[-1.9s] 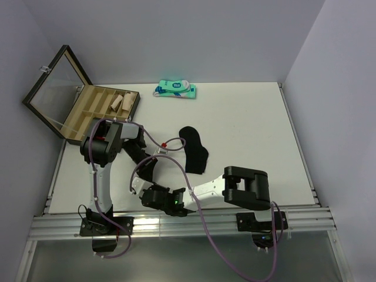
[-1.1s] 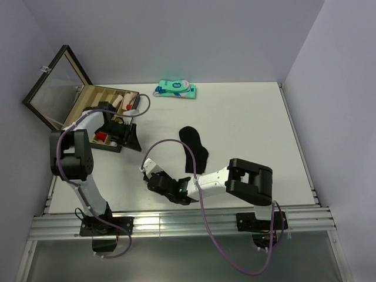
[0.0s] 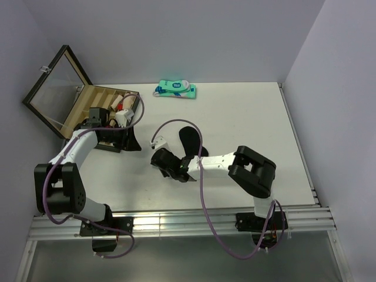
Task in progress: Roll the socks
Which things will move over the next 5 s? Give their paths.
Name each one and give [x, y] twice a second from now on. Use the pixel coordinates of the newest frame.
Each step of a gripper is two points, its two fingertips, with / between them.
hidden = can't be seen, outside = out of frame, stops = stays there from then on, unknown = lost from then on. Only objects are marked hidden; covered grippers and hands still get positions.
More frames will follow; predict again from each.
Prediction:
robot's left gripper: [135, 147]/[141, 149] [139, 150]/[145, 152] [134, 144]/[141, 149] [138, 150]/[143, 160] [147, 164]/[149, 176] [149, 161]/[151, 174] [153, 161]/[155, 174] [154, 162]/[155, 175] [155, 164]/[156, 173] [159, 168]/[159, 169] [160, 168]/[160, 169]
robot's right gripper: [163, 167]/[168, 164] [162, 168]/[166, 165] [160, 170]/[164, 166] [162, 169]/[165, 166] [160, 171]/[163, 168] [159, 172]/[163, 169] [160, 172]/[163, 169] [159, 172]/[163, 170] [160, 173]/[163, 171] [162, 173]/[166, 170] [176, 160]/[183, 158]

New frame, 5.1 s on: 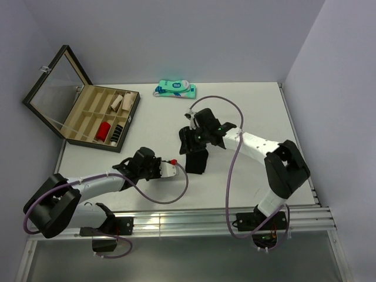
robot's left gripper: [160, 168]/[160, 168] [152, 146]/[152, 147] [102, 99]/[102, 100] [90, 109]/[90, 109] [90, 119]/[90, 119] [91, 120]/[92, 120] [94, 128]/[95, 128] [93, 131]/[94, 131] [89, 130]/[96, 132] [88, 126]/[97, 128] [86, 121]/[96, 122]
robot's right gripper: [180, 153]/[188, 151] [184, 147]/[192, 146] [188, 143]/[196, 142] [188, 144]/[196, 142] [188, 144]/[196, 142] [188, 145]/[195, 143] [187, 145]/[195, 144] stops

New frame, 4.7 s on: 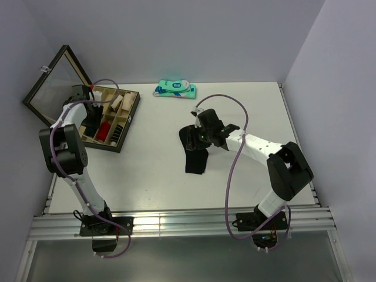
black sock: [194, 150] [194, 150] [194, 150] [194, 150] [194, 150] [194, 150] [194, 150] [194, 150] [190, 152] [168, 156] [169, 157]
robot's left gripper: [88, 126]/[97, 127] [85, 110]/[96, 112] [97, 117]/[108, 120] [104, 122]/[115, 125] [109, 126]/[120, 130] [113, 128]/[123, 132] [119, 131]/[128, 135] [121, 132]/[130, 136] [124, 134]/[133, 138] [124, 134]/[133, 139] [123, 128]/[132, 133]
robot's right gripper: [187, 148]/[194, 146] [187, 145]/[194, 143] [190, 141]/[198, 140] [199, 146]/[208, 146] [203, 150]/[212, 150] [204, 148]/[213, 149] [194, 152]/[204, 151] [190, 158]/[199, 156] [182, 160]/[190, 160] [164, 165]/[173, 165] [164, 168]/[175, 164]

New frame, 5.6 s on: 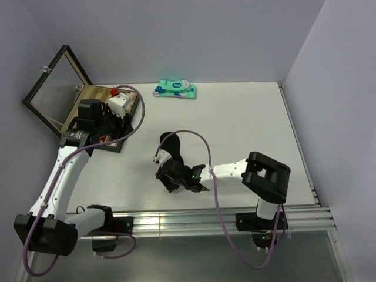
black sock: [171, 157] [170, 158] [169, 159] [170, 161] [171, 162] [171, 162] [171, 161] [171, 160] [170, 162] [168, 163] [167, 165]
robot's left gripper: [123, 124]/[133, 129] [127, 133]/[135, 139] [135, 143]/[142, 153] [150, 161]/[154, 174] [160, 166]/[162, 179] [164, 169]/[165, 181] [168, 169]/[168, 181] [168, 172]/[168, 182] [169, 178]/[169, 178] [167, 181]/[167, 181] [163, 186]/[163, 186]
robot's right gripper: [165, 184]/[172, 177] [166, 178]/[167, 177] [167, 181]/[168, 180] [166, 182]/[167, 181] [170, 182]/[171, 182] [170, 183]/[171, 183] [171, 180]/[171, 181] [172, 180]/[172, 180] [172, 178]/[173, 178] [183, 170]/[189, 171] [186, 174]/[193, 172]

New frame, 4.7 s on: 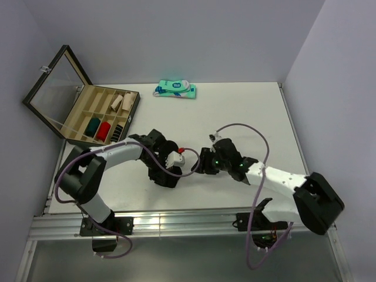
robot's left gripper: [164, 183]/[164, 183] [164, 187]/[164, 187] [162, 188]/[162, 188] [161, 188]/[161, 188] [161, 187]/[161, 187] [161, 175]/[162, 175] [153, 152]/[155, 155] [158, 163]/[162, 173] [170, 172]/[171, 183] [174, 181]/[174, 190] [176, 184]/[176, 184]
robot's right gripper: [191, 169]/[197, 169] [182, 181]/[189, 178] [167, 188]/[173, 181] [164, 191]/[169, 184] [164, 190]/[167, 186] [172, 189]/[173, 188] [170, 185]/[170, 184] [174, 183]/[175, 183] [176, 184]/[177, 184] [176, 184]/[177, 184] [177, 184]/[180, 185]

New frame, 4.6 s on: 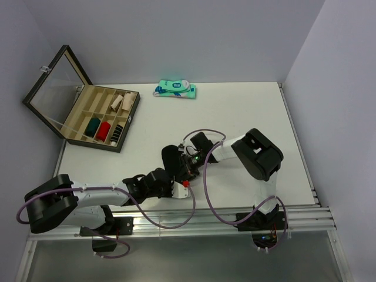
black sock: [173, 166] [174, 167] [173, 170] [172, 173] [170, 173] [169, 173] [167, 173] [168, 172] [169, 171] [169, 166] [167, 166]
robot's left gripper: [175, 182]/[175, 188] [176, 185]/[176, 186] [172, 189]/[172, 189] [170, 188]/[170, 188] [168, 188]/[168, 189] [167, 189]/[167, 189] [165, 189]/[165, 189] [165, 188]/[165, 189] [159, 169]/[161, 171] [152, 157]/[156, 163] [165, 172]/[166, 180]
robot's right gripper: [176, 184]/[177, 184] [177, 182]/[181, 183] [193, 160]/[199, 162] [205, 161]/[211, 161] [190, 180]/[197, 176] [169, 188]/[175, 181] [169, 192]/[174, 186] [171, 190]/[171, 189] [174, 187]/[175, 186] [174, 181]/[174, 181] [173, 181]/[174, 181]

